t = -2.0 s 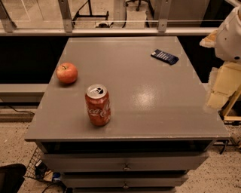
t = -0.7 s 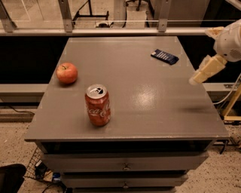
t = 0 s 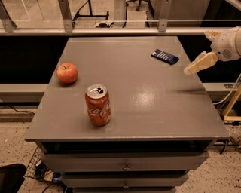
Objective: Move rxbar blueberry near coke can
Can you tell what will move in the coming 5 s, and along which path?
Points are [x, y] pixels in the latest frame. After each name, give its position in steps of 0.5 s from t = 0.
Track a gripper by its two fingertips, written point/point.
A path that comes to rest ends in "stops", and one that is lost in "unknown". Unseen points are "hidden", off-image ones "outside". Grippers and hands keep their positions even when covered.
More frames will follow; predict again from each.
robot gripper with yellow fingers: [185, 72]/[205, 34] [184, 71]/[203, 34] [179, 68]/[197, 36] [172, 67]/[188, 40] [169, 66]/[185, 42] [167, 68]/[182, 46] [164, 69]/[180, 48] [161, 66]/[176, 48] [160, 63]/[172, 49] [164, 57]/[169, 50] [164, 57]/[169, 50]

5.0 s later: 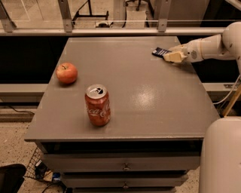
dark blue rxbar snack bar: [165, 55] [165, 55] [165, 55] [165, 55] [165, 55] [165, 55] [165, 55] [166, 50] [167, 45] [173, 37] [179, 36]
robot gripper with yellow fingers: [164, 57]/[169, 50] [164, 57]/[169, 50] [164, 57]/[169, 50] [164, 57]/[169, 50] [164, 57]/[169, 50] [164, 57]/[169, 50] [164, 57]/[169, 50] [165, 52]/[170, 45] [166, 47]/[171, 40] [173, 40]/[177, 32] [180, 38]/[185, 30]

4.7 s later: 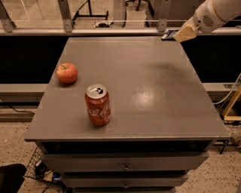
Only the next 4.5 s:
dark blue rxbar snack bar: [175, 35] [182, 36] [179, 45] [173, 65] [169, 98] [162, 104] [155, 109] [150, 115] [149, 118] [149, 119]
robot gripper with yellow fingers: [175, 38]/[179, 31] [182, 39]/[188, 29] [180, 50]/[187, 38] [173, 72]/[180, 57] [168, 106]/[174, 90] [162, 112]/[166, 96] [156, 117]/[158, 101] [151, 123]/[152, 106] [153, 135]/[153, 103] [156, 145]/[155, 98]

